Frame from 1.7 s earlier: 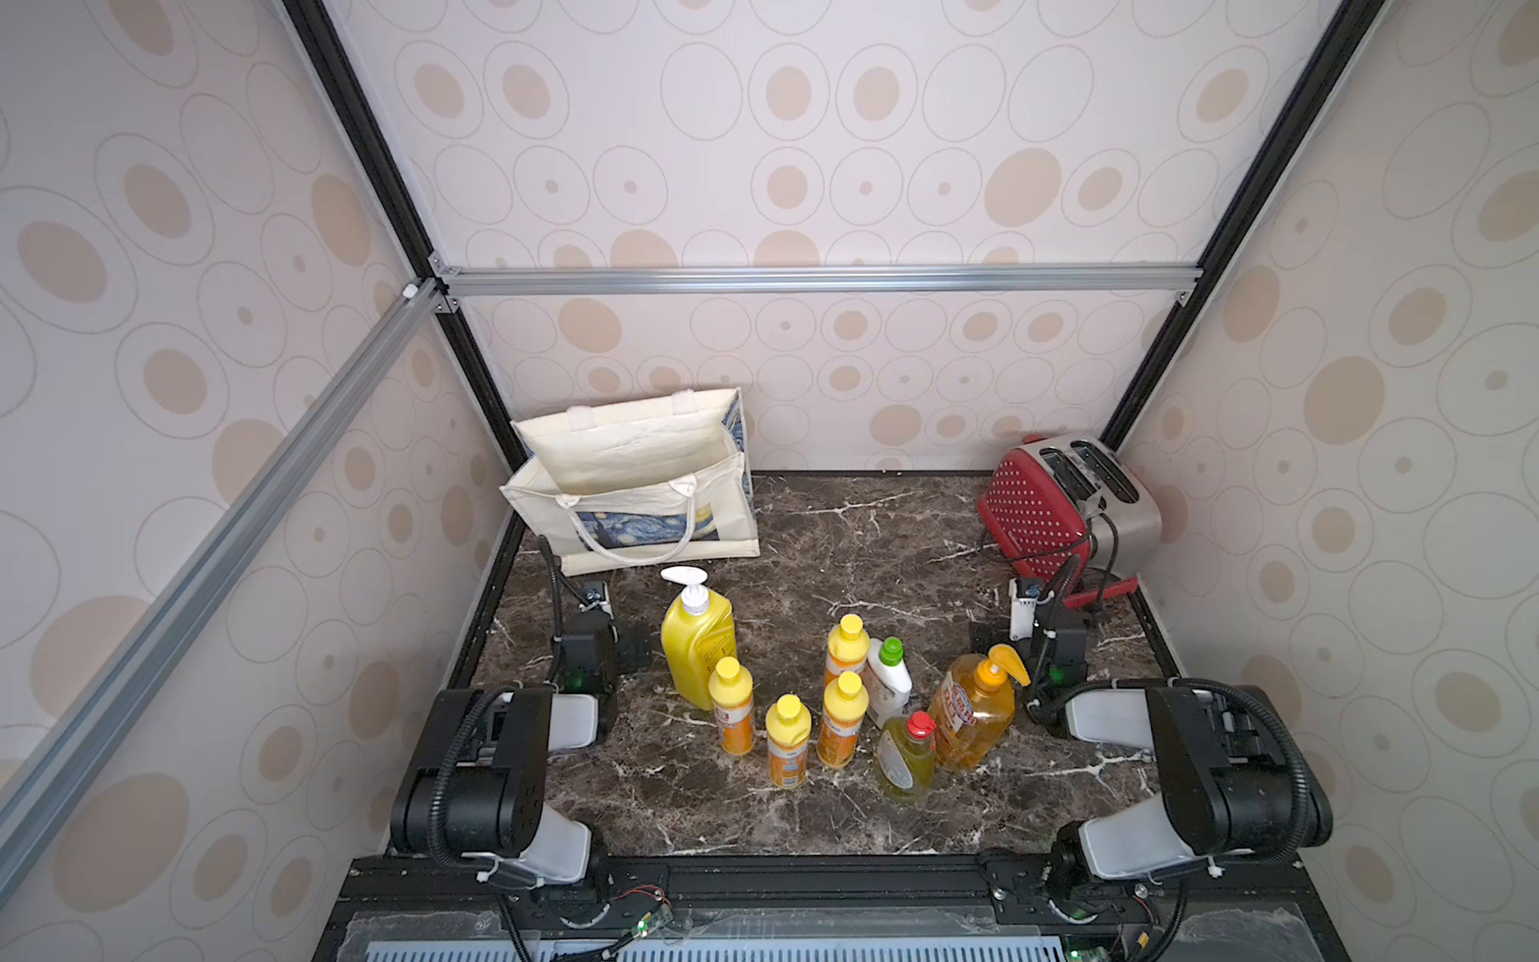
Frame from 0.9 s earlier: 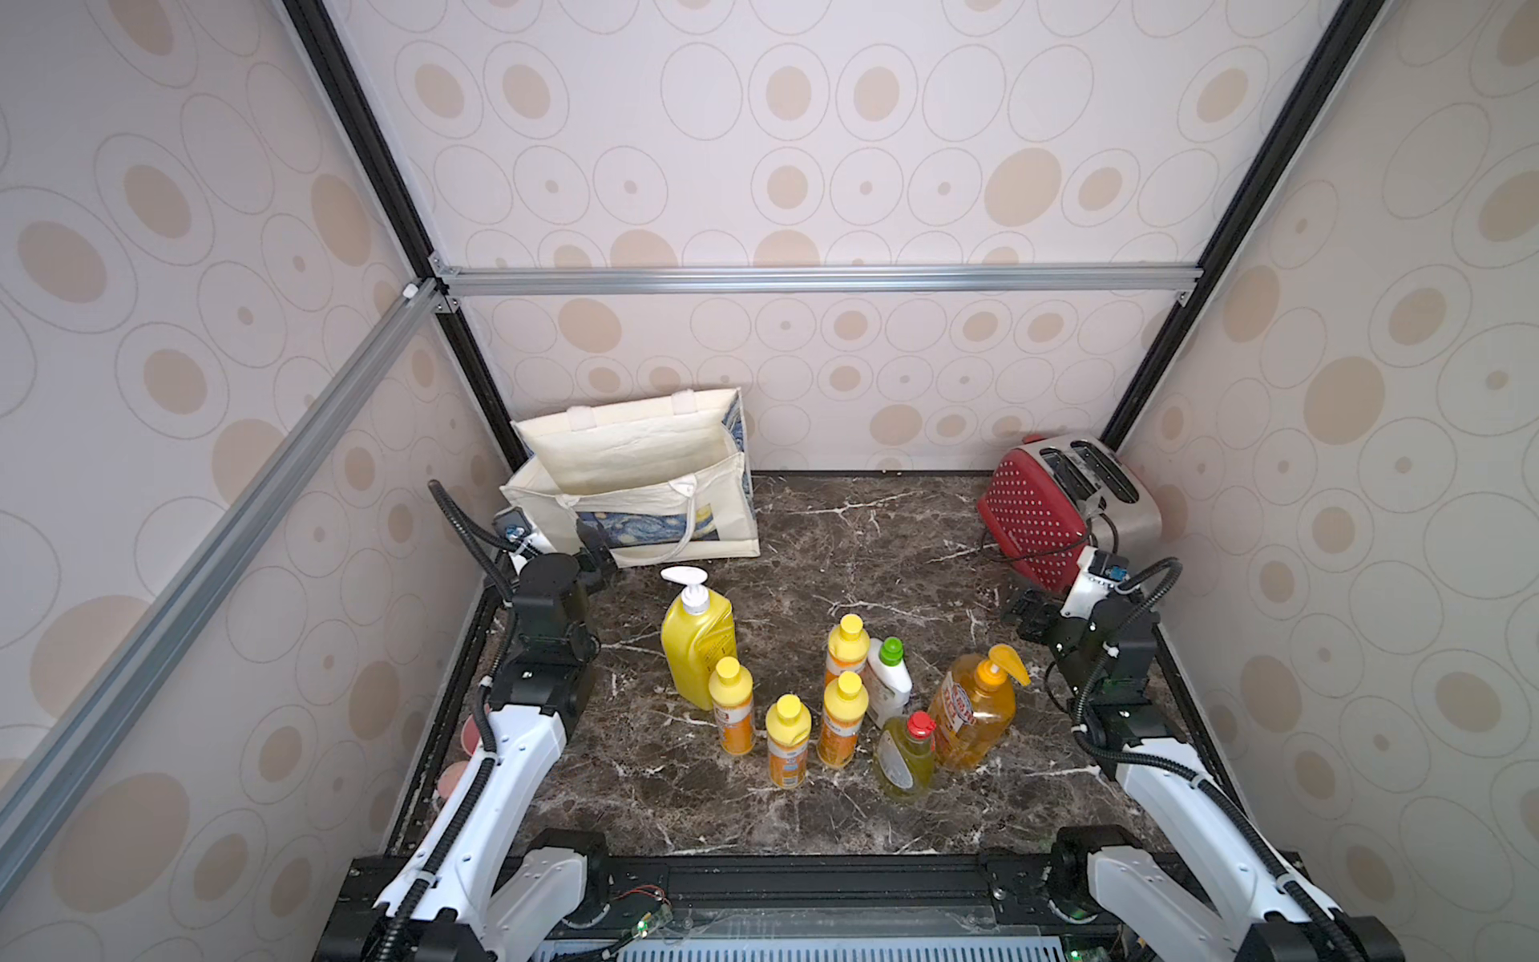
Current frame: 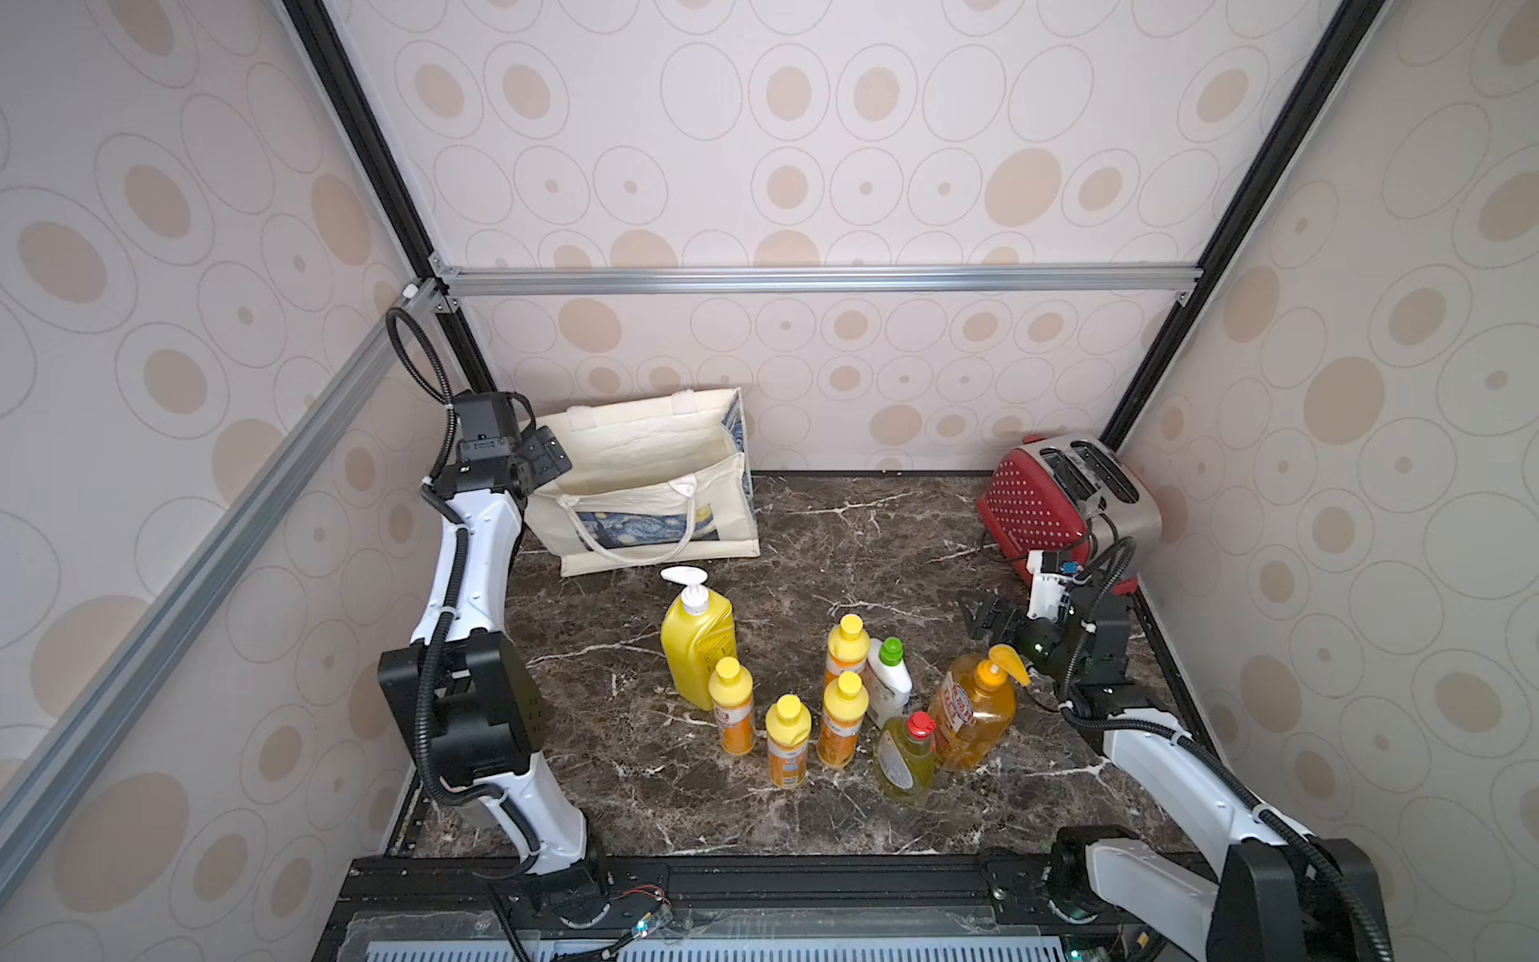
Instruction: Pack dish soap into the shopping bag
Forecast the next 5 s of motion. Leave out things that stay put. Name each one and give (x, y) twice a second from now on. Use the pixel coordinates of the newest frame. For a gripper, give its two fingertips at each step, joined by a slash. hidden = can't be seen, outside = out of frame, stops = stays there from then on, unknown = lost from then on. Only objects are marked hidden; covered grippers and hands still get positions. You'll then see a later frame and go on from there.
cream canvas shopping bag: (642, 481) (686, 489) (744, 505) (794, 521) (801, 518) (807, 524) (810, 528) (813, 530) stops
left gripper: (572, 469)/(560, 450) (614, 473)/(605, 454) (666, 477)/(658, 459) (710, 474)/(703, 457) (725, 464)/(718, 447) (724, 454)/(720, 439) (723, 459)/(721, 444) (722, 467)/(719, 452) stops
right gripper: (967, 630)/(967, 599) (977, 602)/(979, 572) (949, 556)/(951, 530) (896, 512)/(898, 490) (895, 512)/(896, 489) (904, 516)/(904, 492) (913, 517)/(911, 496) (919, 506)/(919, 488) (929, 496)/(932, 477) (976, 619)/(980, 592) (985, 698)/(992, 666)

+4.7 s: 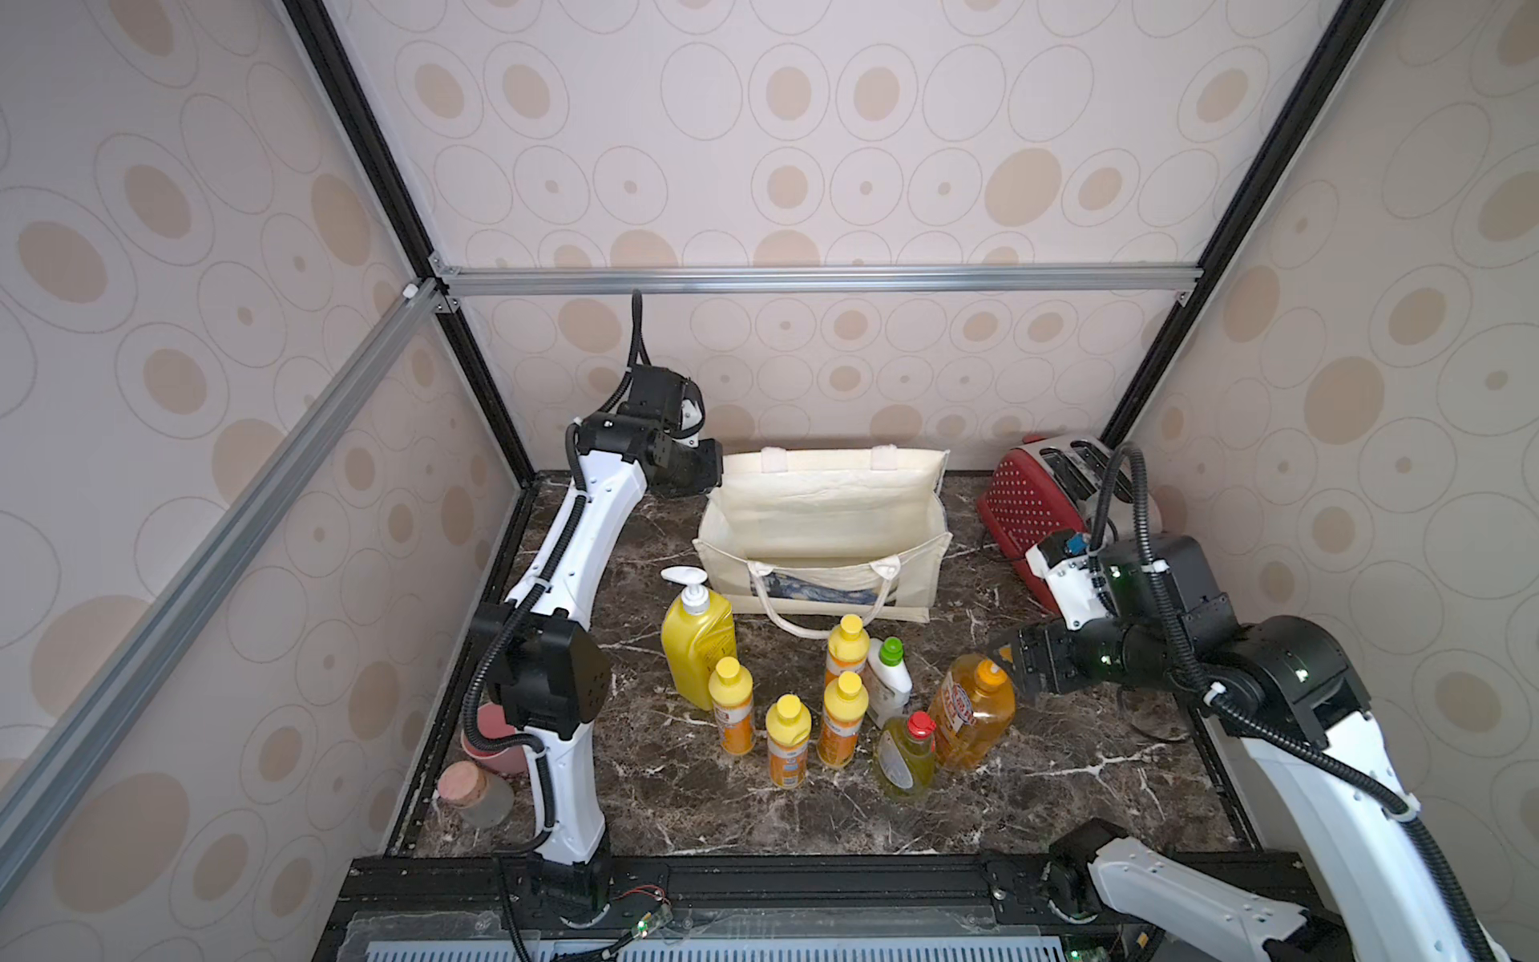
orange dish soap pump bottle: (974, 709) (974, 709) (974, 709) (974, 708) (953, 654) (928, 587) (902, 521) (896, 498) (907, 509) (920, 540) (910, 544)
right gripper: (996, 673)/(1000, 645) (979, 714)/(986, 681) (973, 700)/(982, 669) (968, 694)/(977, 662) (956, 641)/(959, 608) (942, 577)/(937, 540) (929, 513)/(916, 473) (908, 484)/(896, 450) (901, 492)/(894, 465) (906, 523)/(902, 499) (895, 521)/(892, 497)

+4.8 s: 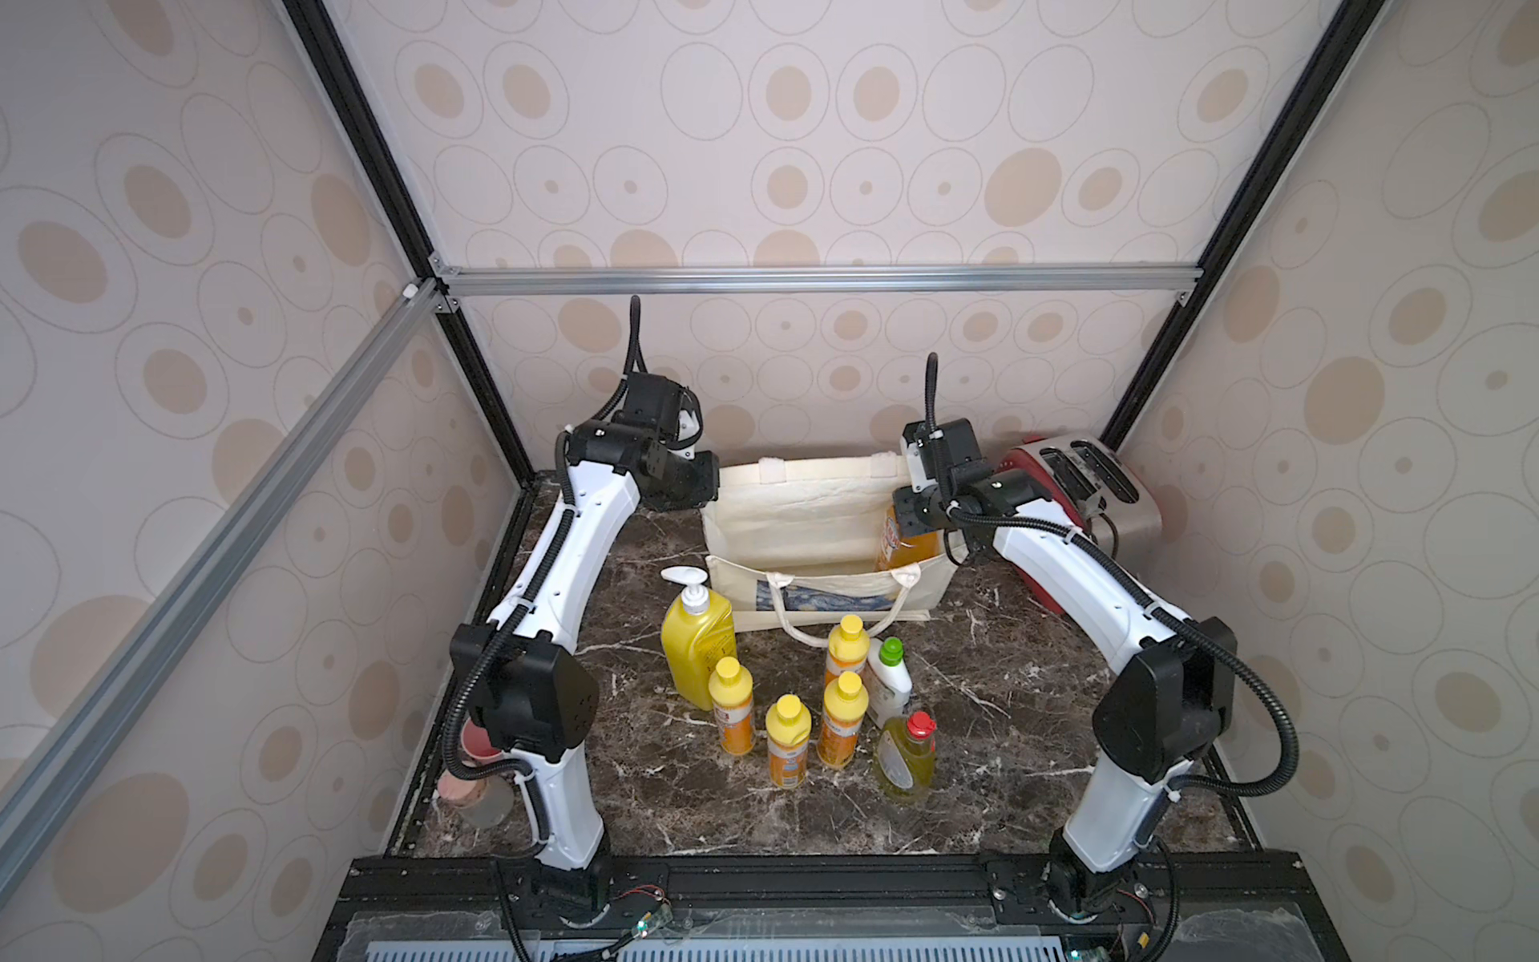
left gripper: (719, 491)/(717, 476) (727, 497)/(725, 478) (727, 499)/(725, 479) (725, 500)/(723, 478) (719, 498)/(717, 476) (660, 563)/(658, 532) (680, 648)/(682, 615) (707, 643)/(718, 593) (707, 645)/(714, 599) stops
right gripper: (897, 524)/(895, 500) (893, 516)/(889, 492) (911, 509)/(908, 483) (912, 508)/(909, 483) (820, 536)/(813, 515) (786, 596)/(771, 575) (817, 610)/(801, 586) (919, 586)/(898, 553) (959, 575)/(941, 544) stops

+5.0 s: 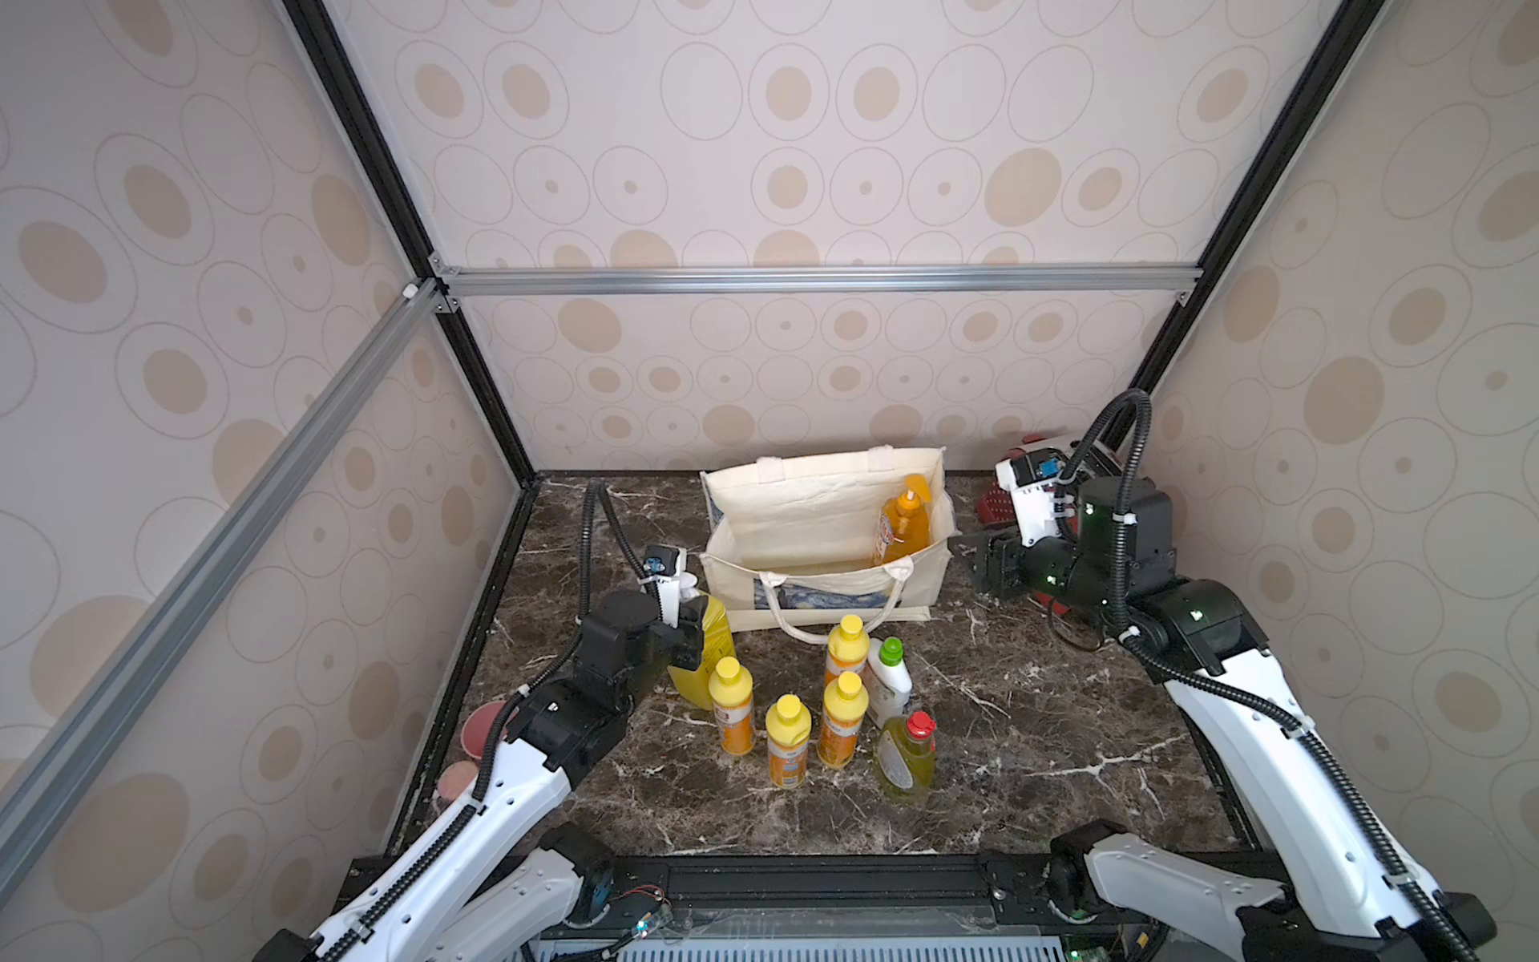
yellow dish soap pump bottle: (697, 642) (690, 647) (678, 623) (666, 584) (708, 540) (755, 472) (766, 468) (769, 483) (768, 494) (766, 505) (763, 515)
left gripper: (700, 645)/(705, 606) (695, 647)/(697, 613) (681, 616)/(688, 577) (659, 568)/(671, 519) (695, 511)/(709, 467) (733, 439)/(749, 393) (756, 436)/(770, 395) (776, 451)/(785, 417) (785, 463)/(792, 432) (787, 472)/(794, 442) (788, 482)/(795, 453)
right gripper: (967, 575)/(950, 544) (991, 568)/(984, 536) stops

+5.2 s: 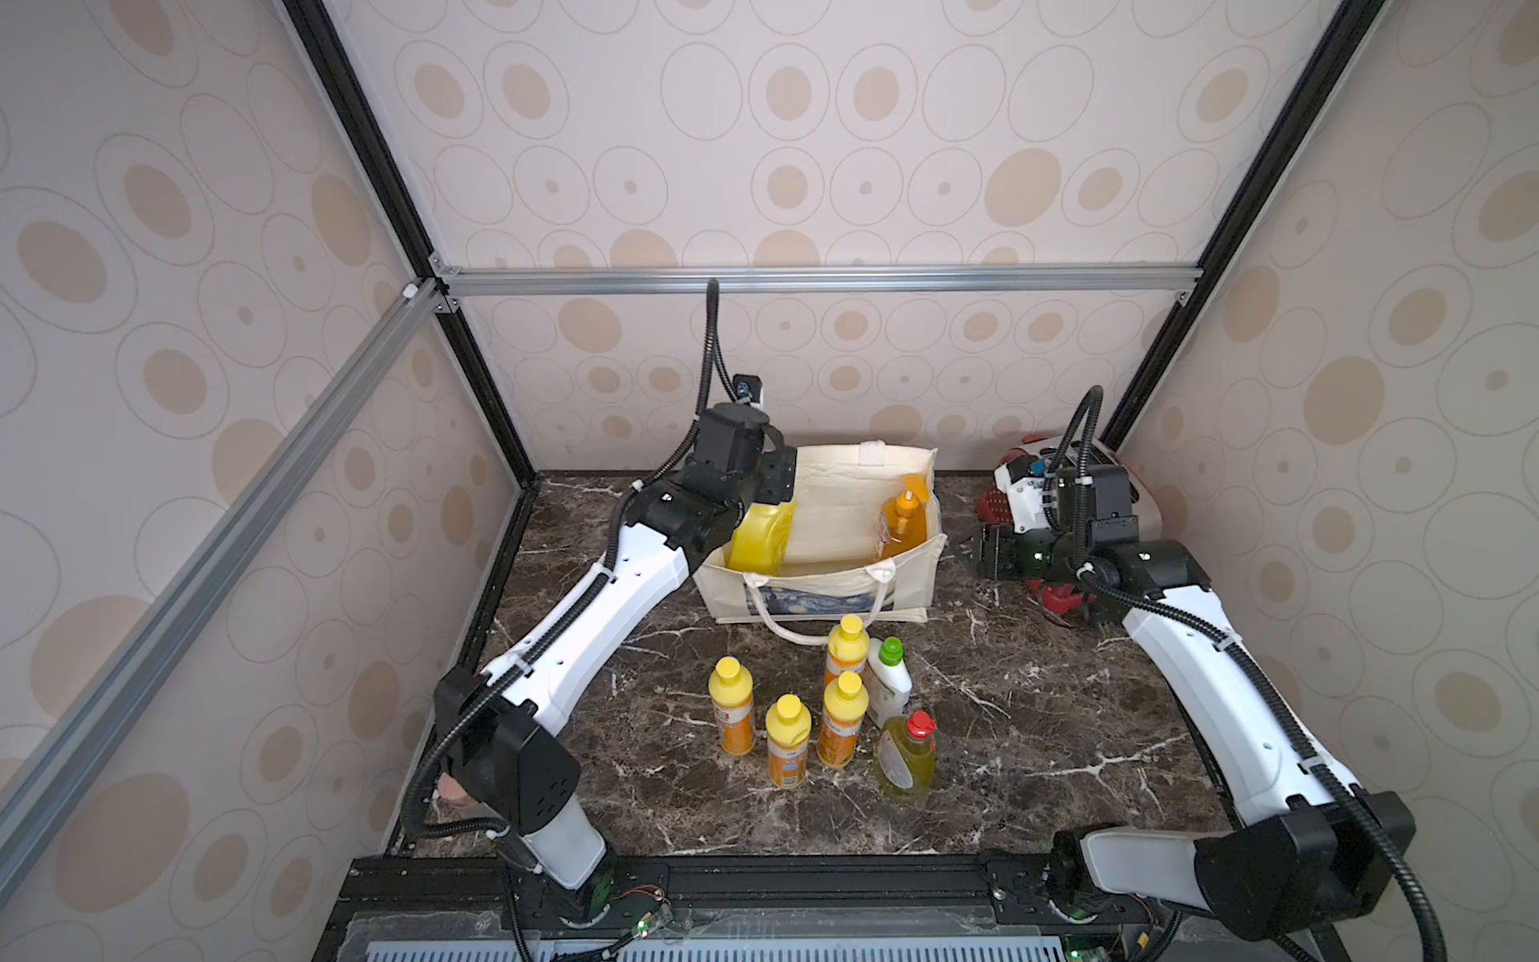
orange dish soap pump bottle: (904, 527) (900, 529) (897, 532) (897, 532) (897, 532) (896, 532) (893, 534) (887, 536) (878, 539) stops
yellow dish soap pump bottle: (762, 519) (760, 526) (757, 531) (755, 529) (753, 529) (753, 526) (755, 529) (754, 536) (753, 544) (742, 549) (733, 563)
left gripper: (789, 486)/(796, 457) (761, 509)/(763, 482) (735, 530)/(733, 505) (724, 541)/(725, 515) (727, 540)/(729, 514) (729, 530)/(731, 509) (733, 509)/(733, 491) (712, 508)/(710, 488) (676, 522)/(671, 495) (691, 525)/(684, 500) (695, 522)/(688, 498)
right gripper: (979, 568)/(976, 539) (862, 553)/(855, 529) (768, 536)/(756, 517) (760, 516)/(751, 497) (762, 512)/(753, 495) (761, 511)/(751, 495) (757, 522)/(748, 509) (756, 532)/(746, 520) (753, 541)/(743, 529) (741, 540)/(732, 528) (731, 551)/(721, 539)

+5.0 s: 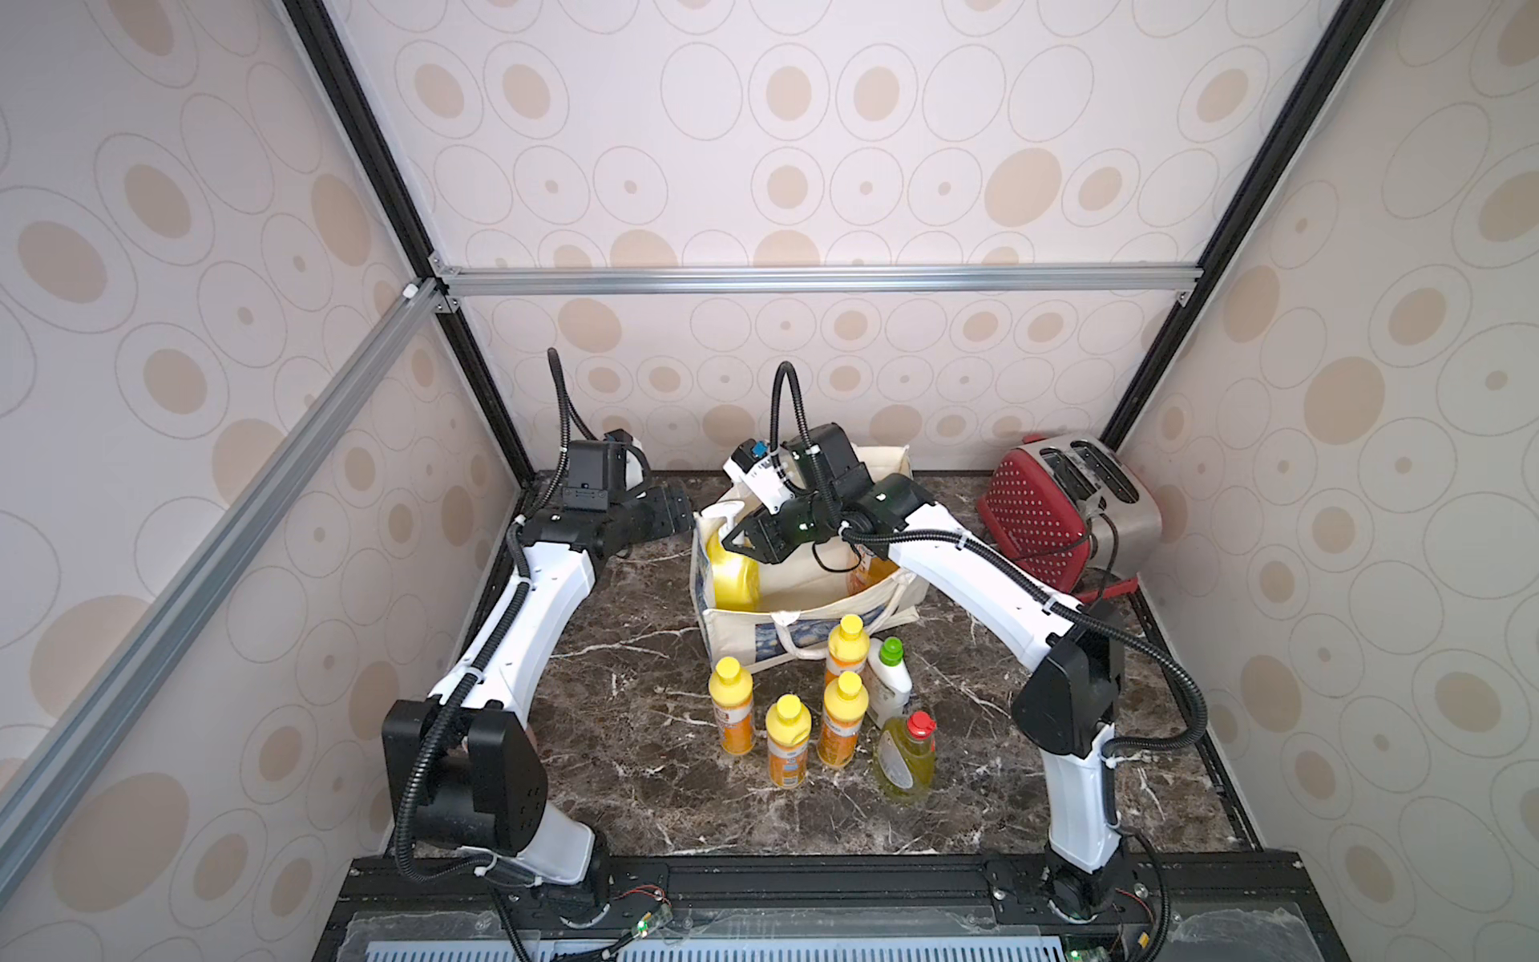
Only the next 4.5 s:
left gripper: (695, 522)/(688, 498) (704, 541)/(700, 517) (714, 560)/(712, 536) (724, 571)/(723, 547) (736, 553)/(733, 531) (738, 543)/(734, 520) (714, 544)/(710, 516) (712, 515)/(711, 481) (716, 510)/(728, 468) (726, 485)/(728, 463)
right gripper: (731, 551)/(721, 539) (732, 551)/(722, 539) (733, 551)/(723, 539) (735, 551)/(725, 539) (741, 554)/(731, 540) (766, 543)/(751, 524) (854, 496)/(829, 466) (905, 479)/(893, 460) (919, 481)/(910, 463) (935, 479)/(931, 459)

